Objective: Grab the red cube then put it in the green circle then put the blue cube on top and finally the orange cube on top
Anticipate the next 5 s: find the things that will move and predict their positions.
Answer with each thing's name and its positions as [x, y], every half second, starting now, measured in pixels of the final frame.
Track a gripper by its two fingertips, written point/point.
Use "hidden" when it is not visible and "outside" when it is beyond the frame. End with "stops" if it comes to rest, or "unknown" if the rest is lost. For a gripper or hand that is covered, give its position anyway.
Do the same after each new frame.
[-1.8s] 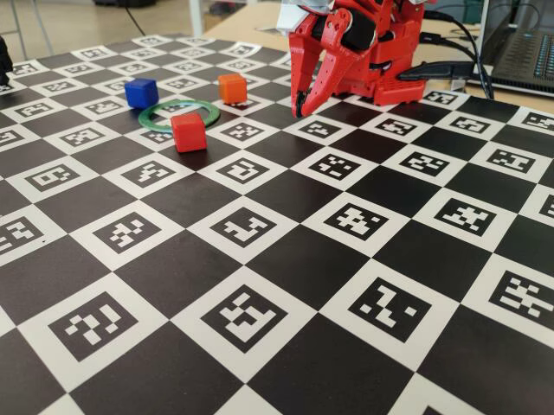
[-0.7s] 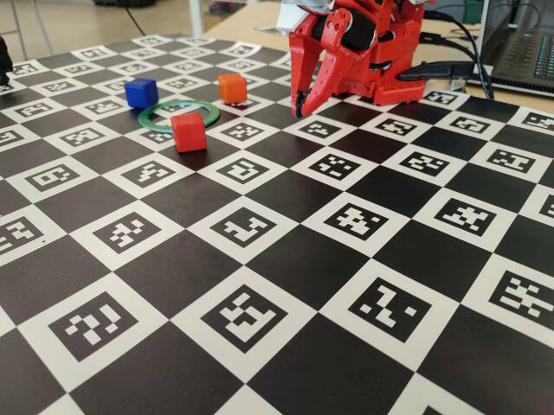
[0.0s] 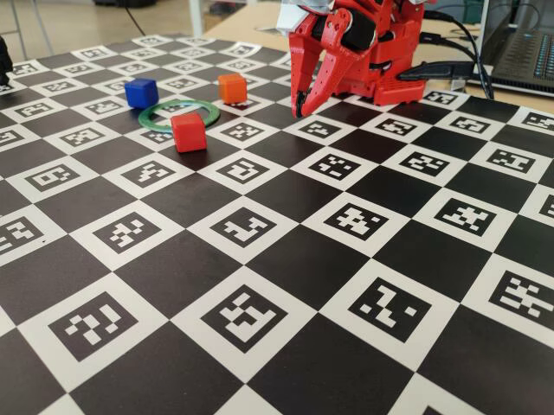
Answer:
red robot gripper: [305, 115]/[297, 117] [305, 115]/[297, 117] [305, 115]/[297, 117] [305, 115]/[297, 117] [305, 115]/[297, 117] [305, 115]/[297, 117] [302, 93]/[295, 96] [294, 39]/[289, 43] [248, 22]/[266, 25] [191, 13]/[237, 16] [135, 5]/[209, 7]

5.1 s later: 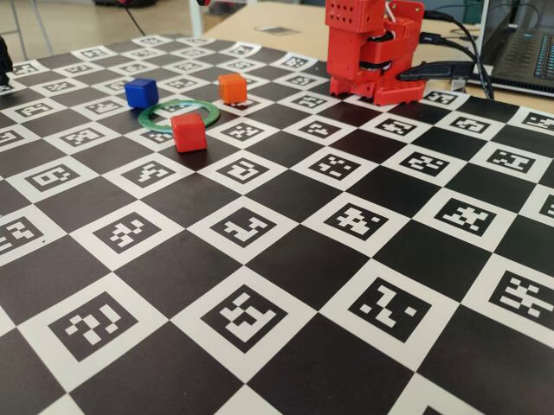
red cube: [189, 132] [189, 132] [189, 132] [189, 132] [189, 132] [189, 132] [189, 132] [189, 132] [189, 132] [189, 132] [185, 115]
red robot gripper: [124, 3]/[203, 5] [136, 63]/[208, 53] [148, 123]/[215, 104] [147, 145]/[212, 126] [148, 152]/[214, 131] [144, 155]/[215, 136] [137, 151]/[213, 139] [132, 149]/[211, 140] [135, 148]/[209, 141] [163, 149]/[209, 141] [163, 131]/[204, 122]

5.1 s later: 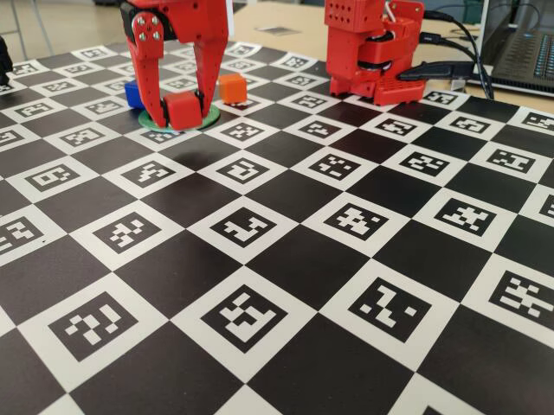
red cube: [183, 111] [189, 59] [194, 8] [191, 41] [183, 68] [186, 80] [189, 92] [192, 104] [184, 101] [180, 104] [178, 104]
red robot gripper: [162, 127]/[203, 118] [168, 76]/[204, 65] [174, 24]/[206, 13] [172, 58]/[203, 45] [166, 85]/[195, 73] [170, 97]/[197, 84] [174, 109]/[200, 95] [178, 121]/[203, 106] [168, 118]/[195, 104] [162, 120]/[191, 106] [161, 120]/[190, 106]

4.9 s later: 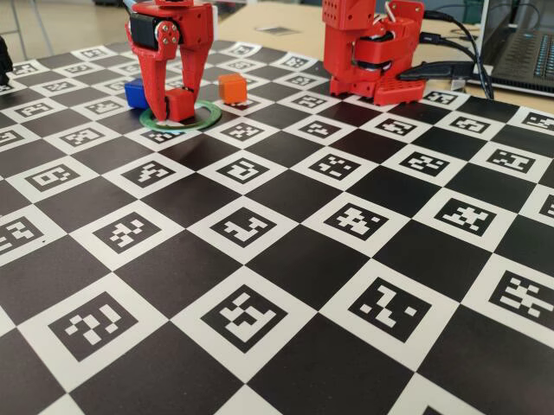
red robot gripper: [161, 120]/[190, 106] [161, 120]/[190, 106] [150, 122]/[187, 106] [153, 122]/[192, 107] [135, 87]/[182, 76] [109, 42]/[166, 38] [95, 32]/[155, 31] [98, 69]/[157, 63] [105, 102]/[162, 89] [104, 107]/[161, 93] [103, 107]/[158, 93]

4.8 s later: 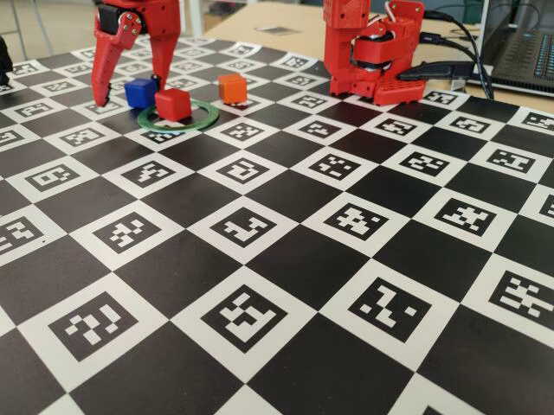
blue cube: [142, 93] [142, 93] [142, 93] [142, 93] [145, 93] [150, 92] [150, 39] [158, 9] [173, 19] [176, 36] [170, 52]
red robot gripper: [101, 106]/[158, 93] [105, 108]/[156, 93] [109, 110]/[154, 93] [121, 110]/[156, 93] [133, 110]/[157, 93] [139, 109]/[160, 93] [137, 55]/[162, 43] [141, 25]/[173, 15] [155, 35]/[188, 25] [158, 53]/[190, 43] [152, 69]/[183, 58]

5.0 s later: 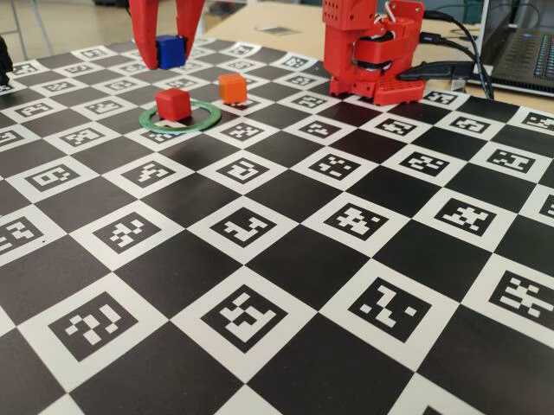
blue cube: [170, 52] [171, 59] [171, 66] [172, 73] [173, 79] stops
red robot gripper: [152, 69]/[183, 58] [153, 76]/[184, 65] [155, 84]/[185, 72] [156, 91]/[186, 80] [158, 96]/[187, 84] [147, 99]/[188, 84] [141, 86]/[197, 77] [157, 75]/[214, 67] [178, 64]/[233, 57] [198, 53]/[252, 47] [204, 80]/[254, 71]

